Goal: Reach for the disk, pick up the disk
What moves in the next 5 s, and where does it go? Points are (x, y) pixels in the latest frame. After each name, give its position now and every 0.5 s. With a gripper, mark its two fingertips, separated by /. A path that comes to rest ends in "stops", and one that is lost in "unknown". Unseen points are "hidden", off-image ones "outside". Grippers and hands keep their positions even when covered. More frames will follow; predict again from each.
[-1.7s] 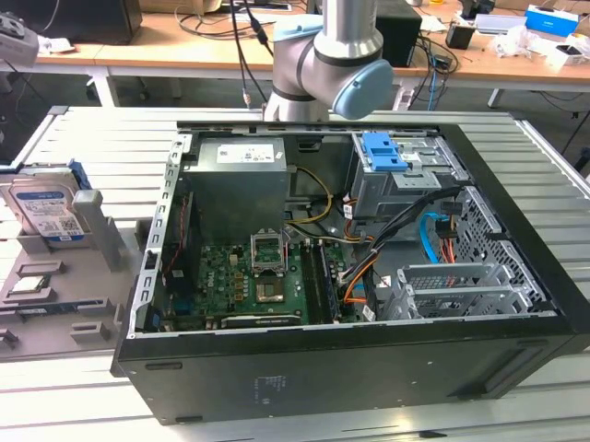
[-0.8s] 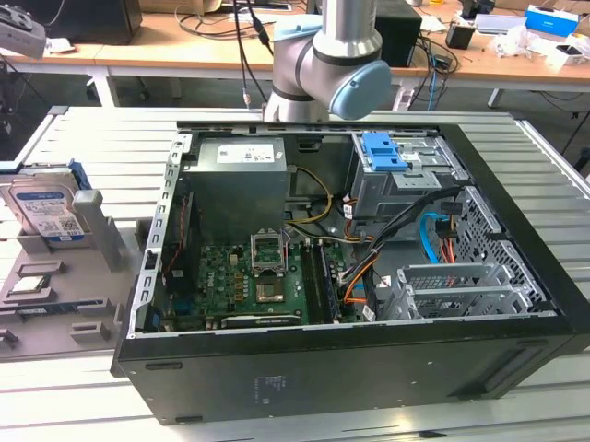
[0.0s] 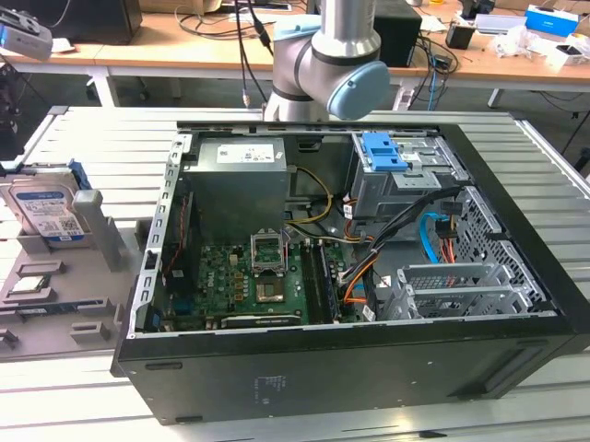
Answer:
black robot gripper: (20, 157)/(2, 176) (26, 160)/(8, 178) (31, 167)/(12, 183) (34, 174)/(17, 189) (36, 178)/(19, 193) (38, 182)/(22, 197) (36, 188)/(24, 202) stops

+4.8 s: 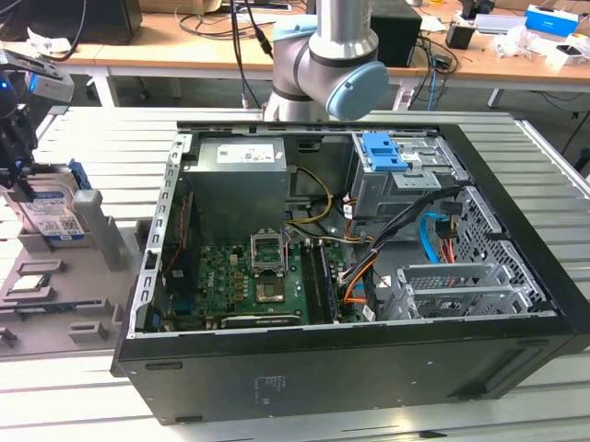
hard disk in blue caddy: (51, 204) (51, 204) (50, 203) (49, 201) (48, 198) (47, 196) (45, 191) (43, 185) (40, 179) (37, 171) (33, 162)
black robot gripper: (34, 189)/(27, 201) (34, 189)/(27, 201) (33, 188)/(26, 200) (32, 185)/(24, 197) (30, 182)/(22, 194) (28, 179)/(21, 191) (24, 173)/(17, 185) (20, 167)/(13, 179) (16, 161)/(9, 173) (11, 151)/(6, 163) (5, 141)/(2, 153)

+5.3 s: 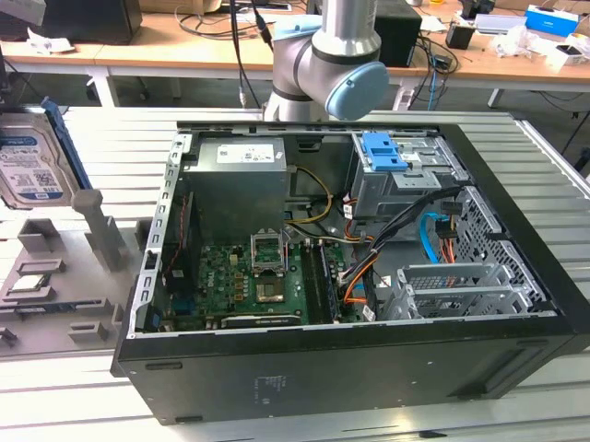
hard disk in blue caddy: (31, 157) (27, 149) (24, 140) (20, 132) (16, 122) (12, 113) (8, 103) (6, 94) (4, 85) (2, 76) (1, 71)

